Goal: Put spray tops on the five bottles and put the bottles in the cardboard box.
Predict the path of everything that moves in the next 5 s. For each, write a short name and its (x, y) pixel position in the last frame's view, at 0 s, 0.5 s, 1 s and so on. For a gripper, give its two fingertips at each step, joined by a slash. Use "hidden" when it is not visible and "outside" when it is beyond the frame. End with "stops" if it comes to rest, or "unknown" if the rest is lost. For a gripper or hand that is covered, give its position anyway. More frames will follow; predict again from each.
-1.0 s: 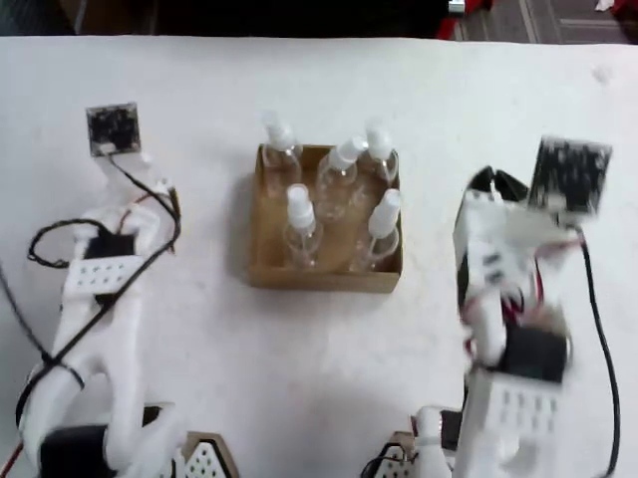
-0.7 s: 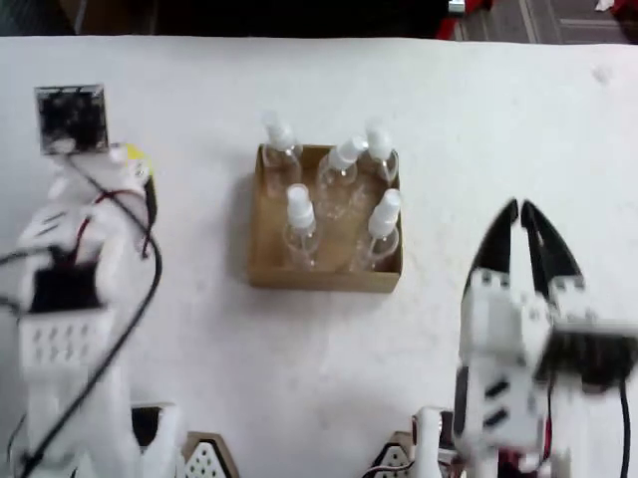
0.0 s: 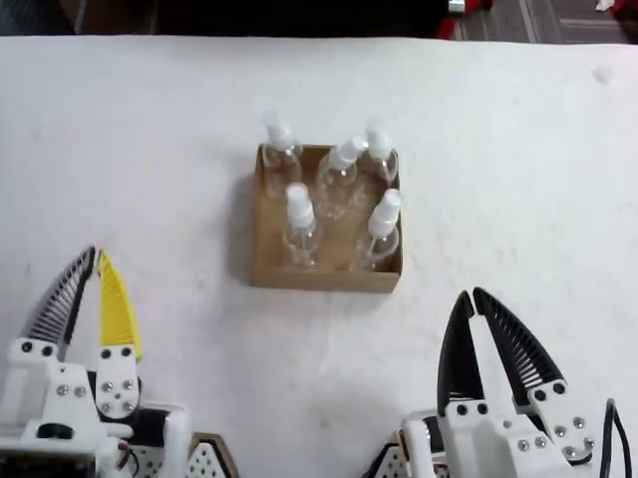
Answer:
left gripper: (93, 247)/(102, 250) (142, 230)/(150, 232) (190, 271)/(198, 274) (194, 325)/(202, 328) (194, 336)/(202, 339) stops
right gripper: (465, 291)/(476, 288) (433, 256)/(443, 256) (432, 260)/(441, 261) (422, 317)/(431, 318) (432, 331)/(442, 332) stops

